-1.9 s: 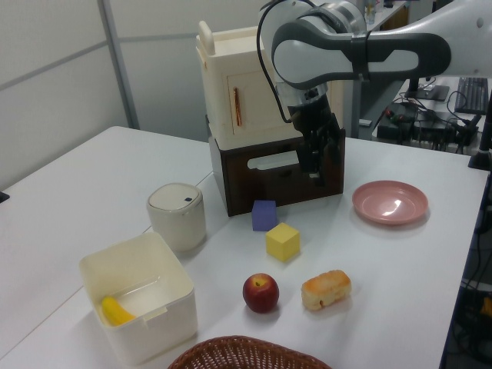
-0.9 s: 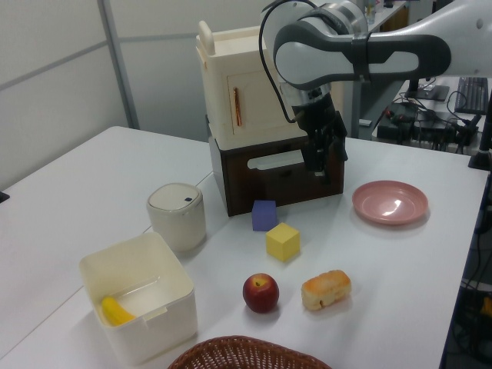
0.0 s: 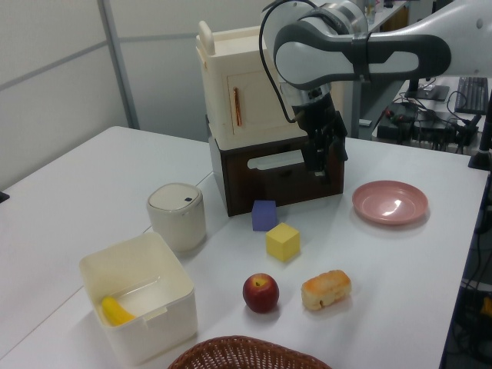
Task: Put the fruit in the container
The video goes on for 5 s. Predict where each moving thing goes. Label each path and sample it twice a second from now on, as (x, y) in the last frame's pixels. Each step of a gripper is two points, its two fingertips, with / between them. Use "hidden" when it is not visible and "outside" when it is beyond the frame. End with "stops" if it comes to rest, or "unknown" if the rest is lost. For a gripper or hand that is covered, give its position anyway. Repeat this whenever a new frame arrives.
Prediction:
gripper: (343, 162)/(328, 184) (344, 163)/(328, 185) (380, 187)/(367, 212) (371, 158)/(354, 178) (354, 154)/(337, 175) (339, 147)/(320, 167) (335, 140)/(316, 160) (337, 135)/(317, 155) (334, 135)/(314, 155) (327, 155)/(308, 176) (296, 215)/(281, 239)

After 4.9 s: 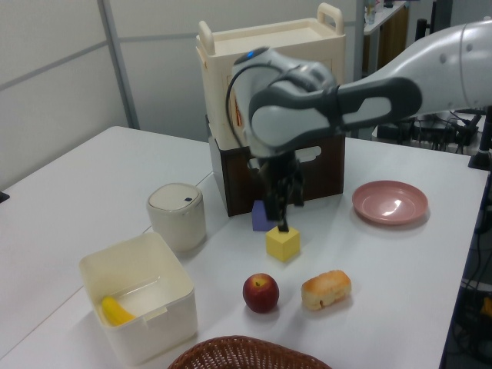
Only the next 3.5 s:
red apple: (261, 293) (261, 293) (259, 295) (249, 250) (206, 206) (166, 244) (146, 275) (150, 287)
gripper: (300, 205)/(286, 229) (272, 259)/(254, 287) (264, 281)/(248, 309) (262, 251)/(248, 275) (213, 194)/(194, 215) (170, 229)/(148, 251) (175, 227)/(150, 253) (254, 172)/(228, 193)

